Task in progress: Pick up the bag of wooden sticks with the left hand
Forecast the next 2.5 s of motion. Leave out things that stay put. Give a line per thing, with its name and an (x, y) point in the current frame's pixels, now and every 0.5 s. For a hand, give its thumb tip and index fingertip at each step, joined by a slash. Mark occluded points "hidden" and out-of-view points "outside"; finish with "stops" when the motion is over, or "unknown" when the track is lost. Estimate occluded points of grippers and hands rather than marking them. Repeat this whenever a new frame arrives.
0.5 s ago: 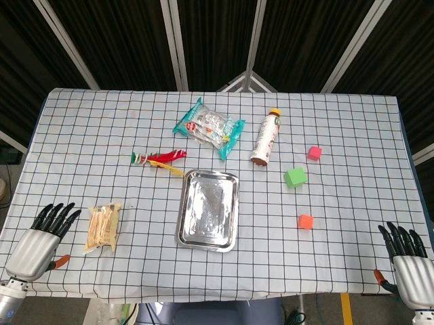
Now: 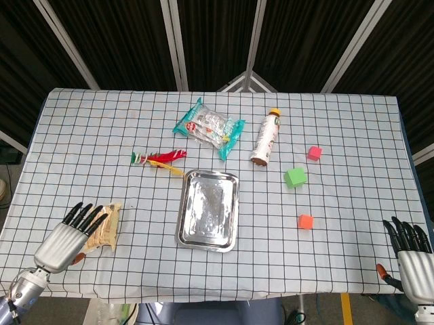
bag of wooden sticks: (103, 228) (103, 228) (104, 228) (104, 230) (161, 217) (216, 210)
left hand: (85, 255)/(107, 215) (88, 250)/(114, 216) (99, 242)/(120, 215) (103, 237)/(118, 217) (159, 219)/(175, 199) (214, 219)/(232, 193)
right hand: (378, 265)/(384, 221) (385, 260)/(395, 216) (387, 259)/(397, 215) (388, 260)/(397, 216) (384, 259)/(394, 215) (389, 256)/(399, 212)

